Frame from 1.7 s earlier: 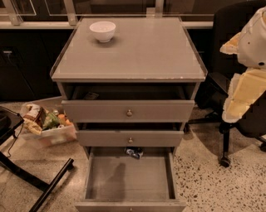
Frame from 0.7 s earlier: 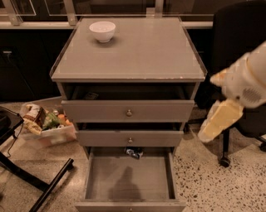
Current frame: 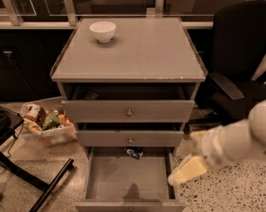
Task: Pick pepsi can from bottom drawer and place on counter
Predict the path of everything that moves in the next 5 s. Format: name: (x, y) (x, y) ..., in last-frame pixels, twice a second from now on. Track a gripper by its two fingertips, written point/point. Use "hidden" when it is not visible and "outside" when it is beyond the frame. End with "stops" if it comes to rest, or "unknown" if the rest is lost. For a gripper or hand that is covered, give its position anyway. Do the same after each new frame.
robot gripper: (170, 181)/(191, 135) (169, 184)/(190, 138) (168, 186)/(189, 144) (166, 187)/(189, 151) (164, 187)/(188, 157) (155, 190)/(178, 160) (146, 193)/(168, 163) (140, 188)/(163, 162) (133, 183)/(155, 161) (127, 178)/(149, 157) (124, 171)/(145, 152)

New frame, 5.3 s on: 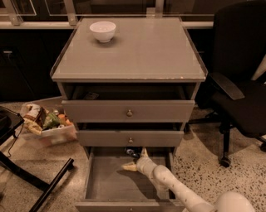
blue pepsi can: (134, 152) (134, 152) (134, 152) (133, 152) (131, 152) (132, 152) (133, 153) (134, 158) (137, 165) (143, 165) (149, 159)
robot gripper: (123, 167)/(144, 148) (123, 165)/(144, 147) (123, 164)/(145, 147) (126, 163)/(145, 149) (129, 159)/(140, 152) (130, 159)/(141, 151) (131, 159)/(142, 152) (134, 165)/(144, 156) (138, 173)/(147, 161) (146, 174)/(153, 159) (152, 167)/(158, 151)

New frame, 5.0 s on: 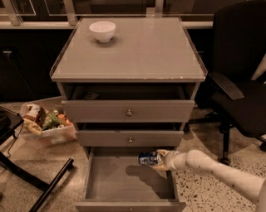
blue pepsi can: (149, 159) (156, 146) (161, 136) (164, 131) (168, 129) (175, 114) (183, 99) (174, 78) (161, 60) (153, 51) (148, 45)
robot gripper: (152, 167)/(158, 151) (160, 154)/(163, 136) (168, 144)/(167, 124) (170, 139)/(169, 118) (175, 137)/(174, 116) (184, 124)/(182, 100) (193, 110)/(190, 84) (182, 88)/(184, 61) (170, 71)/(172, 43) (160, 63)/(164, 36) (155, 56)/(161, 32)

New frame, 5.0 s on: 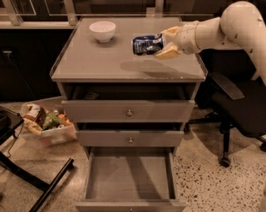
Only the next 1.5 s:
blue pepsi can: (148, 45) (154, 47) (160, 48) (164, 50)
robot gripper: (155, 56)/(161, 32) (159, 58)/(167, 37) (163, 59)/(173, 42) (165, 60)/(177, 46)

